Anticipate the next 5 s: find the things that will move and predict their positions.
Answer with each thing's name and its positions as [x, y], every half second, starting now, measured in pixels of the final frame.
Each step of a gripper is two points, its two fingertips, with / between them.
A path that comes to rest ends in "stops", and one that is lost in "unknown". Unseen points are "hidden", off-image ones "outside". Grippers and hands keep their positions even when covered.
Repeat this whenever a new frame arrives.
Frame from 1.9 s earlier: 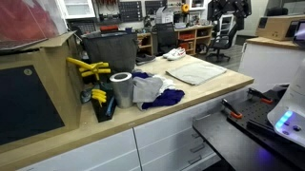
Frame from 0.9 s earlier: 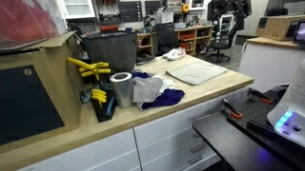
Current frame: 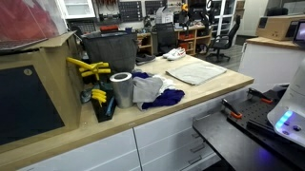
gripper: [205, 36]/[187, 36] [196, 39]/[180, 40] [196, 40]/[181, 42] [200, 38]/[186, 42] [209, 39]/[195, 42] [212, 38]/[199, 41] [212, 39]/[198, 42] [212, 46]/[199, 47] [218, 50]/[206, 51] [220, 54]/[210, 54] [219, 57]/[209, 57]

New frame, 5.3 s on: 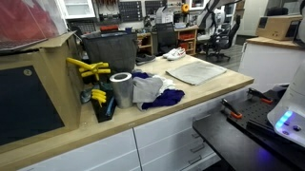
gripper: [216, 57]/[207, 56] [209, 58]/[202, 57] [204, 58]/[196, 58] [203, 60]/[196, 59] [204, 63]/[197, 62] [203, 63]/[198, 62] [200, 63]/[199, 63] [195, 58]/[195, 58] [191, 52]/[191, 52] [197, 55]/[196, 55] [199, 56]/[198, 56]

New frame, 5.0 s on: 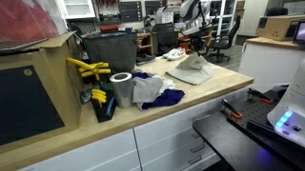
gripper: [199, 56]/[198, 56] [194, 59]/[194, 59] [190, 60]/[190, 60] [186, 64]/[185, 64] [180, 64]/[180, 64] [175, 64]/[175, 64] [172, 71]/[172, 70] [171, 72]/[170, 71] [170, 64]/[166, 61] [187, 58]/[180, 58] [213, 61]/[201, 63]

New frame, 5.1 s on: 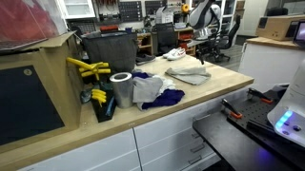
gripper: [216, 62]/[203, 64] [216, 68]/[203, 69] [215, 69]/[201, 69] [215, 68]/[201, 68] [213, 67]/[199, 67] [210, 69]/[197, 69] [204, 71]/[198, 71] [200, 71]/[199, 71] [198, 70]/[198, 70] [197, 66]/[196, 66] [196, 70]/[195, 70]

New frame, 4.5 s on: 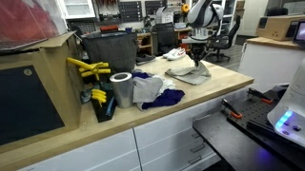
gripper: [197, 66]/[196, 66] [195, 71]/[195, 71] [196, 74]/[189, 74] [203, 64]/[188, 66] [207, 51]/[193, 56] [203, 49]/[191, 55] [198, 50]/[186, 55] [197, 52]/[185, 56] [197, 52]/[185, 56] [191, 56]/[180, 60] [183, 66]/[178, 68]

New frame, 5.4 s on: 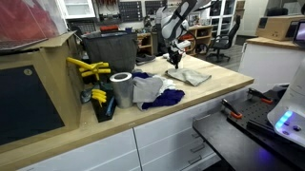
light grey towel: [189, 76] [188, 76] [188, 75] [188, 75] [188, 75] [188, 75] [190, 73] [194, 71] stops
gripper: [177, 68]/[177, 69] [174, 71]/[174, 72] [178, 67]/[178, 67] [186, 63]/[186, 63] [176, 64]/[176, 64] [176, 70]/[176, 70] [181, 69]/[180, 69] [195, 66]/[195, 66] [199, 65]/[199, 65] [195, 65]/[195, 65] [193, 67]/[192, 67]

